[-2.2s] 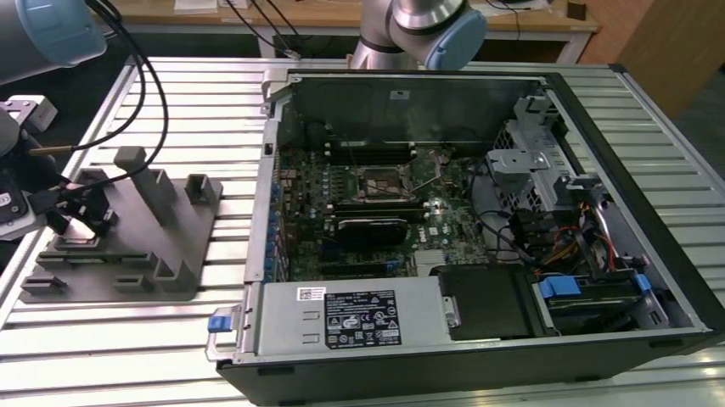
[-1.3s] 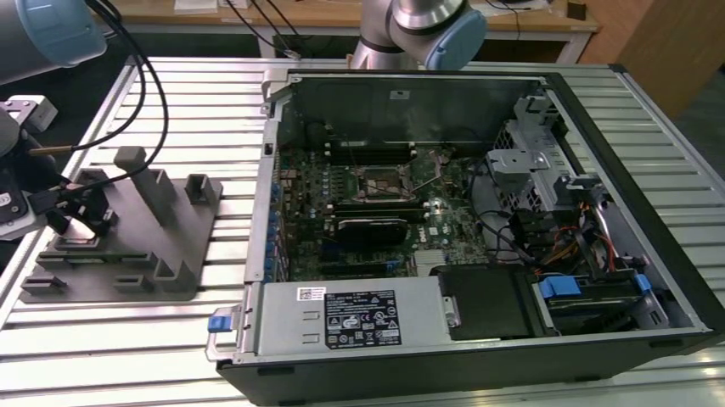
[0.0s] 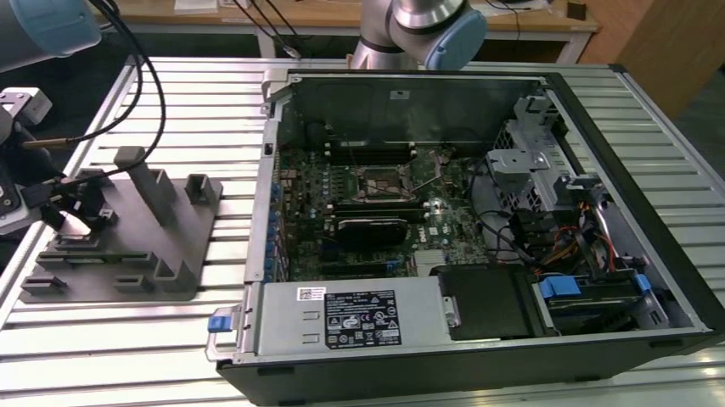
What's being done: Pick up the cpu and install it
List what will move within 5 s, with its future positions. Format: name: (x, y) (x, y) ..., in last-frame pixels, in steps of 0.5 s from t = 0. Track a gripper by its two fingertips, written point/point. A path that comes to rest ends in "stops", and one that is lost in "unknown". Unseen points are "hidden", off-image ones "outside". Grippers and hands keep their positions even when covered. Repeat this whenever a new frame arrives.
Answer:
square silver CPU: (76, 225) (72, 222) (68, 218) (65, 214) (60, 209) (55, 205) (50, 201) (45, 197) (40, 192) (35, 186) (28, 180)
gripper: (99, 226)/(67, 226) (95, 222)/(64, 222) (92, 218)/(60, 218) (88, 214)/(56, 214) (85, 210)/(52, 210) (81, 206)/(48, 206) (78, 202)/(44, 202) (74, 197)/(40, 197) (70, 193)/(36, 193) (66, 187)/(31, 187) (60, 181)/(24, 180)

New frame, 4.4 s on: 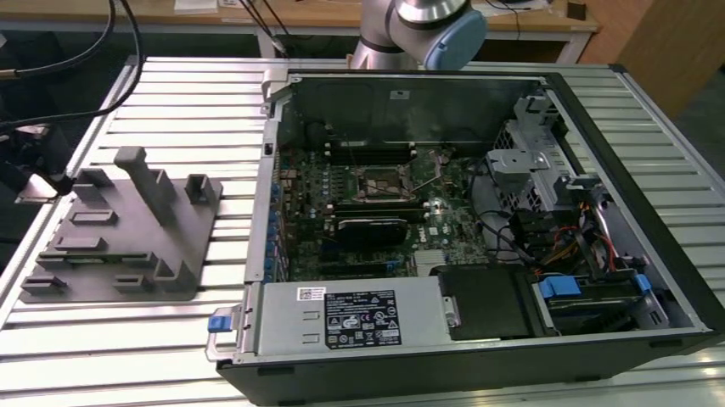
square silver CPU: (36, 188) (29, 181) (23, 174) (17, 166) (11, 160) (6, 154) (3, 148) (1, 141) (0, 136) hidden hidden
gripper: (67, 189)/(32, 188) (61, 182)/(26, 182) (56, 175)/(19, 175) (50, 168)/(13, 168) (45, 162)/(8, 161) (41, 156)/(2, 156) (35, 150)/outside (30, 144)/outside (24, 137)/outside (18, 129)/outside (13, 123)/outside

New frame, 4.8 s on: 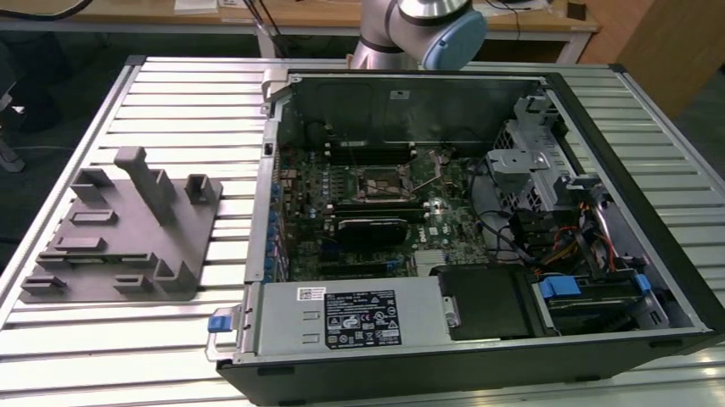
square silver CPU: hidden hidden hidden (0, 123) (1, 121) (3, 120) (8, 119) (15, 119) (20, 119) (27, 118) (33, 118)
gripper: (15, 125)/outside (11, 121)/outside (11, 121)/outside (17, 121)/outside (25, 121)/outside (33, 121)/outside (40, 121)/outside (48, 121)/(6, 120) (55, 121)/(13, 120) (61, 121)/(19, 120) (67, 121)/(25, 120)

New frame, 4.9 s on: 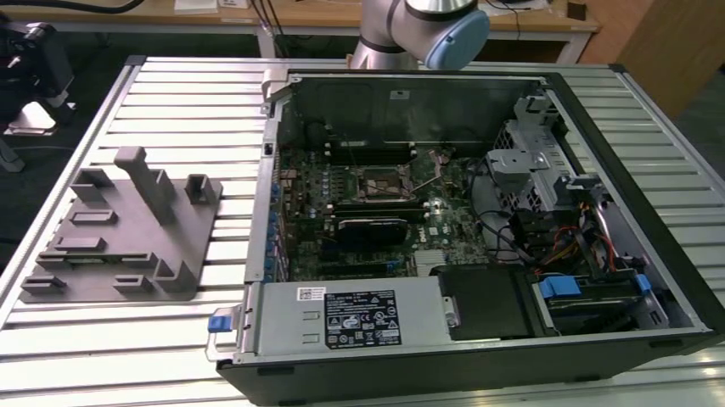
square silver CPU: (32, 118) (38, 118) (45, 118) (51, 118) (58, 118) (63, 117) (69, 117) (75, 116) (80, 116) (84, 116) (89, 116)
gripper: (66, 121)/(24, 120) (72, 121)/(30, 120) (78, 121)/(36, 120) (84, 121)/(42, 120) (90, 121)/(48, 120) (95, 121)/(54, 120) (101, 121)/(59, 120) (106, 121)/(65, 120) (111, 121)/(70, 120) (116, 121)/(74, 120) (120, 121)/(79, 120)

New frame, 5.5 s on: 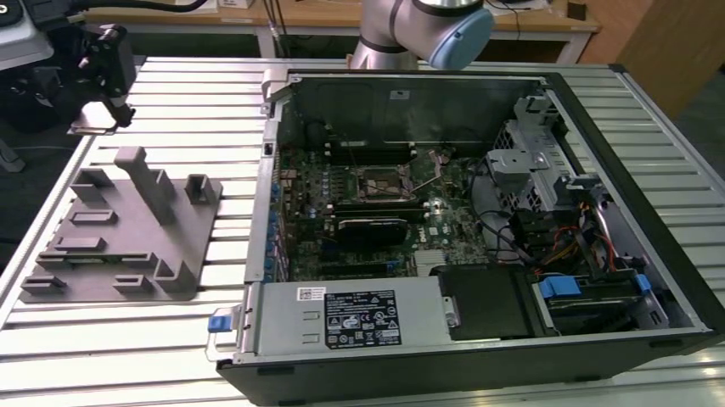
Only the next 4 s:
square silver CPU: (94, 116) (98, 116) (103, 116) (107, 115) (112, 115) (116, 115) (121, 115) (125, 115) (129, 115)
gripper: (124, 120)/(83, 120) (128, 120)/(87, 120) (133, 120)/(91, 120) (137, 120)/(95, 120) (140, 120)/(99, 120) (145, 120)/(103, 120) (149, 120)/(108, 120) (153, 120)/(112, 120) (157, 120)/(116, 120)

